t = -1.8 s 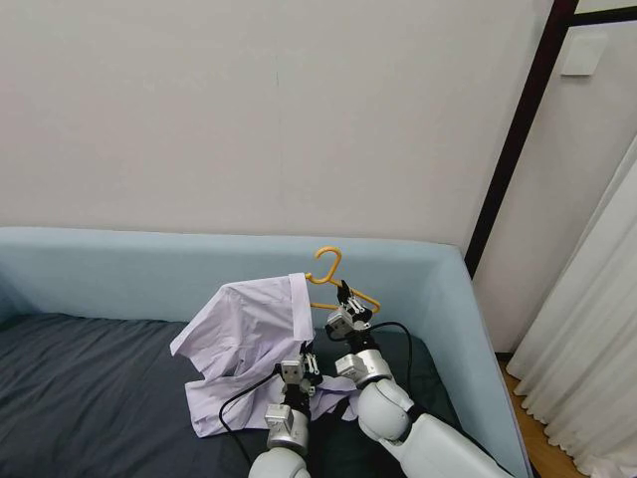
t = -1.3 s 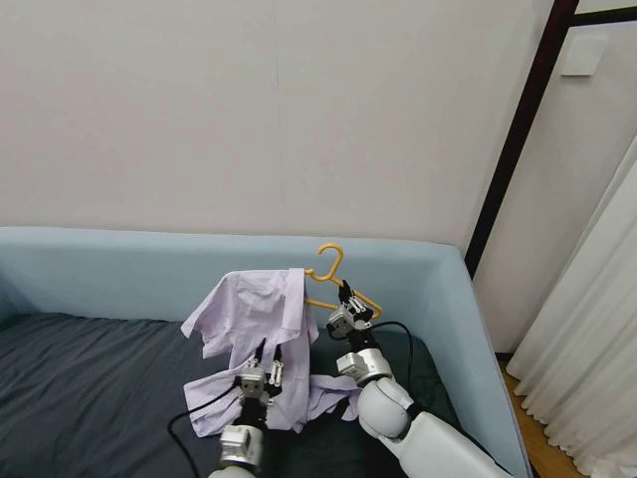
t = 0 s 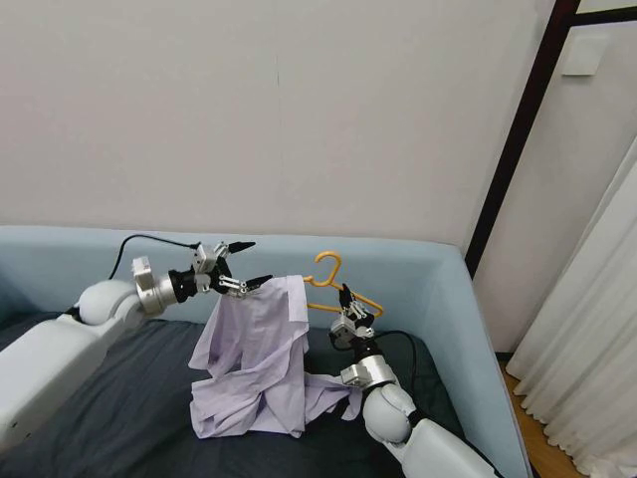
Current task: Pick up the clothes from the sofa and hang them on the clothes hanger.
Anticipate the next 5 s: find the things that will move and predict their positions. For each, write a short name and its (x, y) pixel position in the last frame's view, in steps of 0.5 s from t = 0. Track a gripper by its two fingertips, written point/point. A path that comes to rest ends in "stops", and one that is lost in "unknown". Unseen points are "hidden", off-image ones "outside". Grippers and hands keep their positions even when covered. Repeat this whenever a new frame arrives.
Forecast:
lavender short-sleeved shirt: (264, 362) (265, 365) (266, 364) (271, 367) (268, 363) (260, 360) (249, 375) (241, 381) (238, 383) (237, 383) (245, 380)
yellow plastic clothes hanger: (314, 289) (318, 292) (316, 285) (326, 286) (323, 281) (305, 274) (275, 302) (264, 317) (255, 324) (250, 328) (249, 322)
robot's left gripper: (253, 246)/(269, 276) (272, 264)/(274, 296) (281, 284)/(280, 300) (292, 294)/(292, 296) (289, 288)/(289, 289) (272, 282)/(272, 282) (242, 310)/(242, 311) (228, 327)/(228, 328) (219, 335)/(219, 335) stops
robot's right gripper: (344, 288)/(343, 289) (349, 288)/(348, 289) (347, 279)/(346, 280) (359, 281)/(358, 282) (352, 281)/(339, 288) (342, 335)/(317, 359) (348, 351)/(327, 377) (317, 357)/(301, 385) (317, 369)/(305, 385) (310, 374)/(307, 377) (323, 359)/(323, 359)

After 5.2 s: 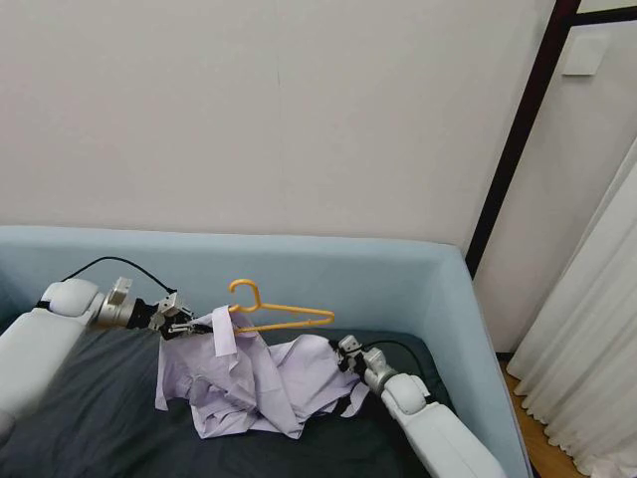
lavender short-sleeved shirt: (250, 378) (268, 363) (279, 349) (279, 337) (274, 338) (272, 338) (281, 328) (288, 312) (288, 311) (300, 336) (319, 355)
yellow plastic clothes hanger: (249, 318) (253, 316) (249, 313) (235, 309) (249, 283) (258, 267) (266, 254) (270, 233) (271, 227) (294, 264) (327, 292)
robot's left gripper: (215, 327)/(215, 328) (218, 324)/(218, 324) (214, 322)/(214, 323) (197, 317)/(197, 318) (217, 305)/(217, 305) (229, 284)/(229, 284) (233, 271)/(233, 271) (239, 251)/(239, 252) (235, 238)/(235, 238) (258, 267)/(258, 267) (296, 289)/(296, 290)
robot's right gripper: (332, 341)/(332, 341) (364, 288)/(364, 288) (374, 252)/(374, 252) (373, 231)/(372, 231) (338, 298)/(338, 298) (329, 371)/(328, 371) (311, 407)/(311, 407) (329, 402)/(329, 403) (367, 319)/(353, 341) (404, 259)/(379, 286) (411, 288)/(393, 319)

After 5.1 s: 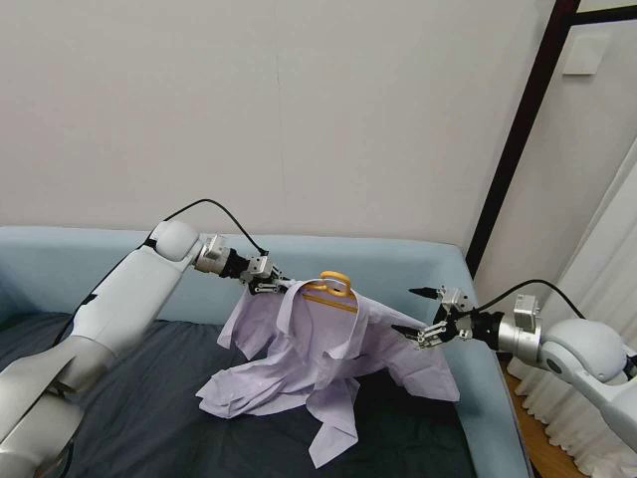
lavender short-sleeved shirt: (322, 358) (323, 359) (324, 360) (325, 357) (328, 341) (342, 317) (350, 307) (351, 305) (351, 303) (360, 297) (367, 285)
yellow plastic clothes hanger: (333, 297) (334, 299) (336, 301) (337, 299) (340, 278) (350, 240) (353, 226) (356, 223) (357, 221) (365, 216) (371, 201)
robot's left gripper: (299, 291)/(299, 291) (305, 299)/(305, 300) (306, 297)/(305, 298) (301, 295)/(301, 295) (283, 254)/(283, 273) (234, 230)/(251, 257) (275, 259)/(305, 272) (310, 252)/(333, 255) (326, 241)/(331, 242) (347, 210)/(347, 210) (353, 227)/(354, 227)
robot's right gripper: (411, 293)/(395, 324) (406, 314)/(397, 339) (408, 335)/(407, 342) (402, 329)/(402, 329) (410, 310)/(410, 310) (422, 281)/(422, 281) (416, 272)/(415, 273) (411, 269)/(410, 269) (413, 266)/(412, 266) (418, 261)/(417, 261) (417, 248)/(416, 248)

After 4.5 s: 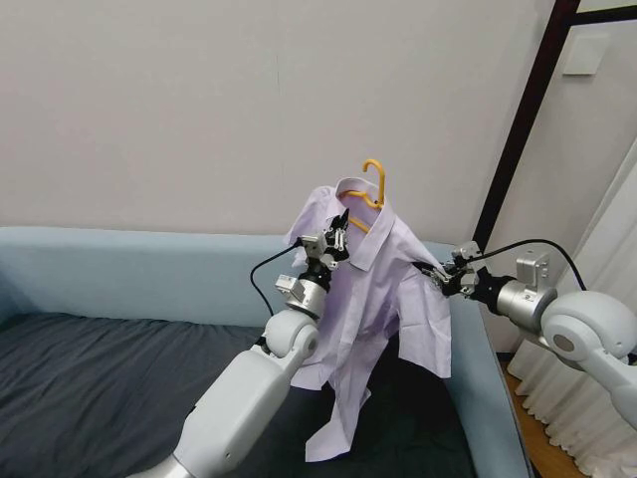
lavender short-sleeved shirt: (360, 297) (367, 285) (372, 271) (385, 255) (413, 242) (451, 211) (482, 180) (506, 177) (529, 181) (552, 185) (543, 188)
yellow plastic clothes hanger: (365, 216) (371, 201) (375, 182) (389, 159) (422, 139) (466, 104) (512, 70) (546, 62) (578, 59) (609, 56) (597, 69)
robot's left gripper: (347, 210)/(347, 210) (353, 227)/(354, 227) (314, 239)/(334, 240) (291, 269)/(323, 269) (270, 292)/(303, 290) (267, 295)/(301, 293) (261, 304)/(296, 302) (262, 306)/(297, 304) (268, 306)/(303, 304) (266, 308)/(300, 306) (263, 308)/(297, 305)
robot's right gripper: (418, 261)/(417, 261) (417, 248)/(416, 248) (425, 231)/(424, 232) (438, 208)/(437, 208) (468, 187)/(467, 187) (520, 158)/(519, 159) (555, 124)/(554, 124) (596, 120)/(595, 120) outside outside (606, 128)/(605, 128)

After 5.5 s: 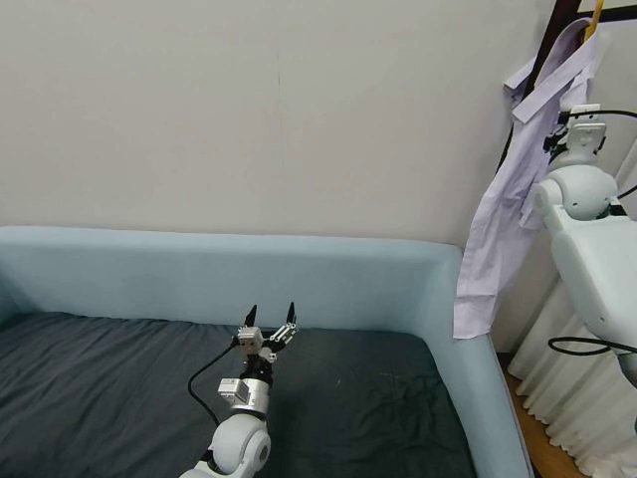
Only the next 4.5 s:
yellow plastic clothes hanger: (571, 67) (578, 70) (581, 71) (576, 73) (571, 73) (569, 80) (565, 84) stops
robot's left gripper: (256, 307)/(290, 304) (251, 305)/(285, 302) (250, 305)/(284, 302) (249, 306)/(283, 302) (248, 307)/(282, 303) (243, 309)/(277, 305) (218, 308)/(255, 303) (187, 333)/(231, 325) (197, 379)/(241, 369) (199, 381)/(244, 371)
robot's right gripper: (577, 116)/(576, 116) (582, 113)/(581, 113) (577, 116)/(576, 116) (565, 122)/(564, 122) (559, 120)/(556, 120) (553, 116)/(522, 115) (472, 165)/(431, 170) (426, 276)/(389, 282) (483, 353)/(438, 351) (496, 359)/(450, 355)

